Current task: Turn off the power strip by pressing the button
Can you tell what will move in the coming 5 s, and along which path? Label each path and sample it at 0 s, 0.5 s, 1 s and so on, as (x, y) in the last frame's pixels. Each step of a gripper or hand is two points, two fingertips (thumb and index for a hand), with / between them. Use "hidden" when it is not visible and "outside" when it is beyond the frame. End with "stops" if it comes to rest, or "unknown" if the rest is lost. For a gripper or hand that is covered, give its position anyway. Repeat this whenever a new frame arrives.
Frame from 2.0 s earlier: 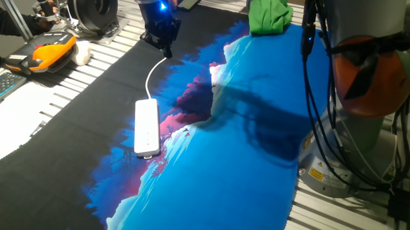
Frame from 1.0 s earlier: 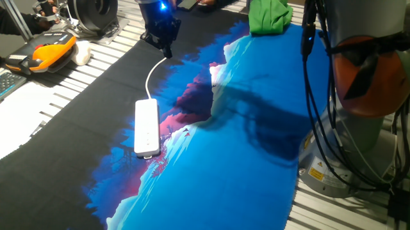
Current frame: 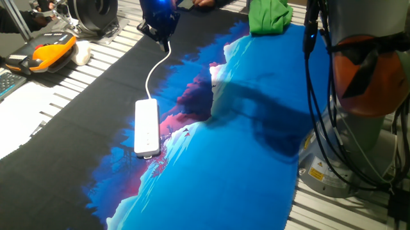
white power strip: (147, 128) (147, 128) (147, 128) (147, 127) (147, 124) (149, 116) stops
human hand on the left: outside outside (175, 3)/(172, 8) (176, 7)/(174, 13) (179, 18)/(175, 23) (184, 17)/(177, 18) (178, 20)/(174, 24) (175, 21)/(171, 27) (174, 21)/(168, 28) outside outside
gripper: (165, 50)/(165, 50) (165, 50)/(165, 50) (165, 50)/(165, 50) (163, 52)/(164, 52) (149, 65)/(154, 65) (140, 72)/(149, 71) (136, 77)/(145, 77) (133, 84)/(147, 84) (133, 96)/(147, 96) (134, 100)/(148, 100) (134, 101)/(149, 101)

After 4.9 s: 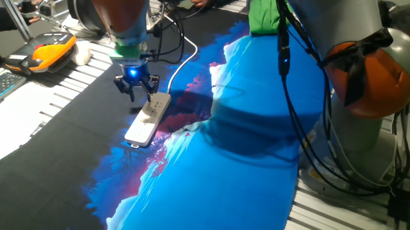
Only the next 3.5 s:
gripper: (135, 102)/(149, 102) (134, 101)/(148, 101) (133, 102)/(148, 102) (133, 104)/(148, 105) (133, 104)/(147, 105) (136, 102)/(151, 103) (145, 92)/(152, 92) (160, 88)/(160, 88)

